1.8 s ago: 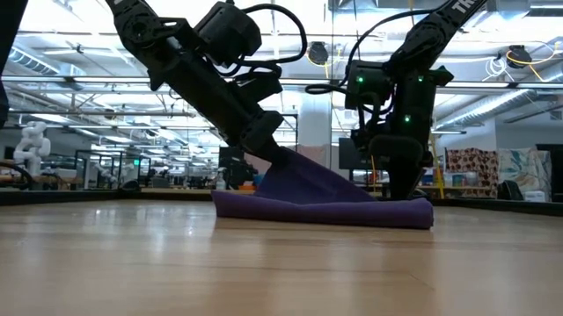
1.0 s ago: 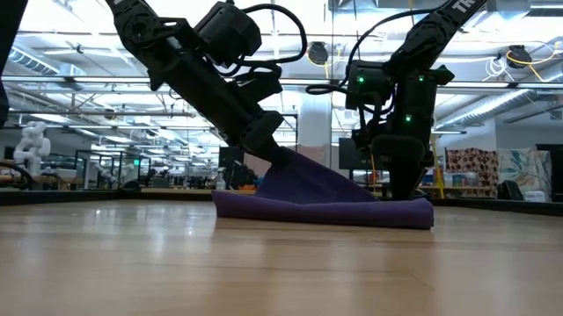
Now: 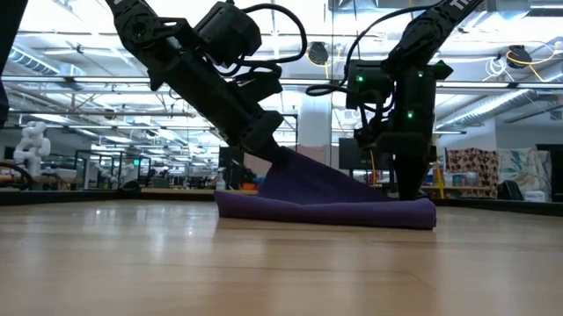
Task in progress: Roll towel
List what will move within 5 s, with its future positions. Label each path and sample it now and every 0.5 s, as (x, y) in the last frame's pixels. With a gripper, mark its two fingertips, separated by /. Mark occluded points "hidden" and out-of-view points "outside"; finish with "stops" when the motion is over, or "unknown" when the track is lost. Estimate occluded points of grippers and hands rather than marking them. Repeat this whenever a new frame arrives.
purple towel: (318, 200) (319, 195) (322, 193) (329, 197) (332, 205) (336, 208) (338, 209) (336, 209) (329, 211) (321, 212) (320, 212)
robot's left gripper: (285, 161)/(286, 162) (292, 145)/(293, 145) (291, 146)/(292, 146) (293, 161)/(294, 162) (284, 152)/(296, 157) (284, 149)/(299, 154) (292, 152)/(306, 155) (292, 167)/(300, 170) (285, 179)/(287, 180) (256, 190)/(256, 190) (270, 198)/(270, 198)
robot's right gripper: (407, 207)/(407, 207) (416, 191)/(416, 191) (423, 187)/(423, 187) (426, 179)/(426, 179) (426, 181)/(426, 181) (429, 181)/(429, 181) (434, 180)/(436, 176) (347, 179)/(351, 177) (343, 155)/(344, 156) (342, 215)/(342, 215) (324, 172)/(324, 172)

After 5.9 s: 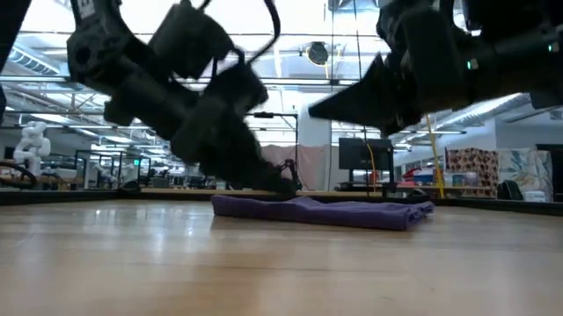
purple towel: (319, 212) (311, 213) (307, 213) (305, 214) (301, 216) (288, 217) (277, 217) (279, 218) (271, 218) stops
robot's left gripper: (293, 198)/(292, 198) (267, 249)/(267, 249) (289, 127)/(289, 126) (287, 182)/(287, 182) (256, 225)/(257, 225) (229, 199)/(229, 199) (247, 169)/(247, 169) (220, 223)/(220, 223) (206, 195)/(207, 195) (221, 143)/(222, 140) (239, 94)/(234, 67)
robot's right gripper: (310, 113)/(310, 114) (321, 192)/(321, 192) (318, 193)/(318, 193) (318, 214)/(318, 214) (311, 141)/(311, 141) (341, 212)/(341, 212) (310, 196)/(310, 196) (318, 205)/(318, 205) (329, 130)/(329, 130) (409, 159)/(409, 159) (457, 135)/(456, 135)

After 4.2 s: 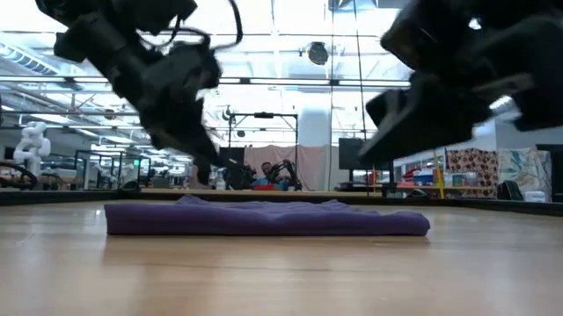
purple towel: (267, 218) (267, 218) (267, 218) (267, 218) (266, 218) (266, 217) (265, 217) (265, 215) (261, 215) (259, 216) (255, 215)
robot's left gripper: (221, 166)/(222, 165) (235, 75)/(234, 58) (262, 99)/(259, 71) (304, 166)/(316, 178) (317, 212)/(321, 222) (299, 235)/(300, 236) (299, 239)/(300, 239) (297, 238)/(298, 239) (298, 239)/(298, 240) (265, 230)/(266, 233) (168, 203)/(143, 231)
robot's right gripper: (363, 159)/(363, 159) (432, 151)/(432, 151) (492, 127)/(487, 128) (437, 180)/(419, 182) (424, 188)/(406, 184) (421, 178)/(403, 176) (439, 189)/(416, 186) (423, 200)/(388, 189) (391, 241)/(379, 234) (384, 240)/(384, 240) (378, 227)/(377, 228)

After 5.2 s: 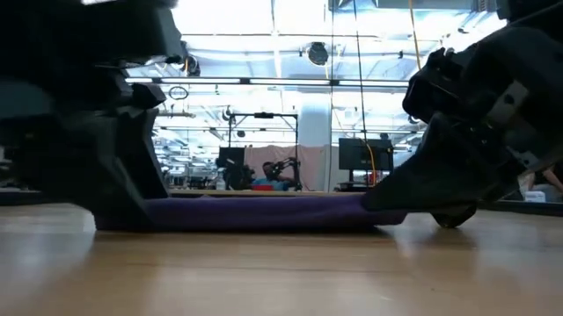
purple towel: (252, 214) (265, 215) (272, 216) (272, 215) (273, 215) (268, 215) (260, 213) (262, 212) (273, 214) (278, 210) (277, 208)
robot's left gripper: (166, 205)/(149, 226) (177, 229)/(177, 230) (172, 218)/(172, 218) (175, 216)/(175, 216) (186, 213)/(185, 213) (188, 173)/(180, 181) (269, 154)/(266, 173) (307, 204)/(307, 214) (320, 225)/(321, 225) (322, 219)/(323, 218) (323, 217)/(323, 216)
robot's right gripper: (375, 222)/(374, 222) (404, 225)/(395, 229) (471, 219)/(423, 201) (418, 234)/(397, 217) (392, 246)/(386, 242) (394, 232)/(393, 232) (367, 216)/(367, 216) (365, 217)/(365, 218) (419, 225)/(396, 220) (455, 187)/(415, 165) (417, 213)/(396, 195)

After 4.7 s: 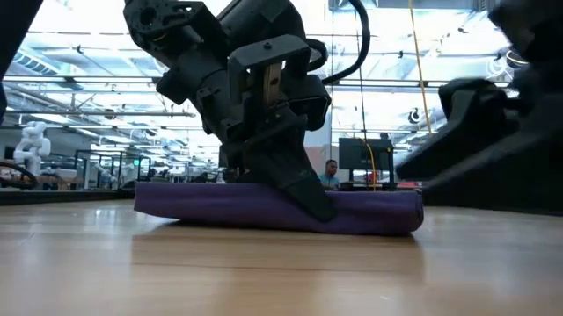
purple towel: (279, 208) (276, 208) (276, 214) (276, 217) (275, 219) (284, 215) (301, 219) (301, 220) (295, 220) (283, 214) (274, 210)
robot's left gripper: (323, 217)/(323, 217) (323, 217)/(323, 216) (322, 219)/(324, 215) (201, 219)/(186, 231) (150, 217)/(149, 218) (139, 172)/(138, 172) (157, 202)/(157, 202) (160, 203)/(160, 203) (157, 166)/(147, 161) (250, 120)/(238, 121) (259, 213)/(257, 220)
robot's right gripper: (427, 197)/(402, 177) (401, 219)/(387, 206) (391, 232)/(391, 232) (396, 237)/(396, 237) (405, 246)/(405, 246) (507, 178)/(468, 177) (407, 215)/(379, 197) (365, 247)/(361, 244) (377, 248)/(377, 248) (351, 221)/(351, 222) (338, 206)/(338, 206)

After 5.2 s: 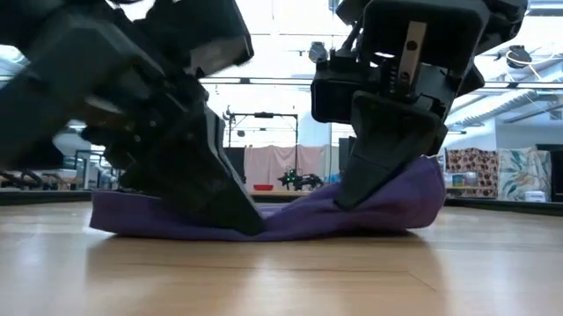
purple towel: (273, 211) (281, 210) (289, 209) (288, 209) (287, 209) (271, 219) (251, 196) (254, 197) (263, 201) (274, 199) (283, 190)
robot's left gripper: (254, 225)/(254, 226) (260, 235)/(260, 235) (257, 199)/(257, 199) (267, 199)/(267, 199) (267, 199)/(267, 199) (239, 140)/(230, 124) (234, 145)/(218, 154) (244, 179)/(236, 186) (247, 185)/(237, 195) (232, 206)/(232, 206) (240, 178)/(240, 178)
robot's right gripper: (342, 206)/(342, 207) (412, 164)/(385, 179) (471, 151)/(415, 147) (417, 209)/(390, 184) (385, 236)/(381, 232) (379, 243)/(379, 243) (325, 186)/(325, 186) (318, 177)/(318, 177) (321, 177)/(321, 177) (365, 164)/(356, 183) (450, 100)/(405, 113)

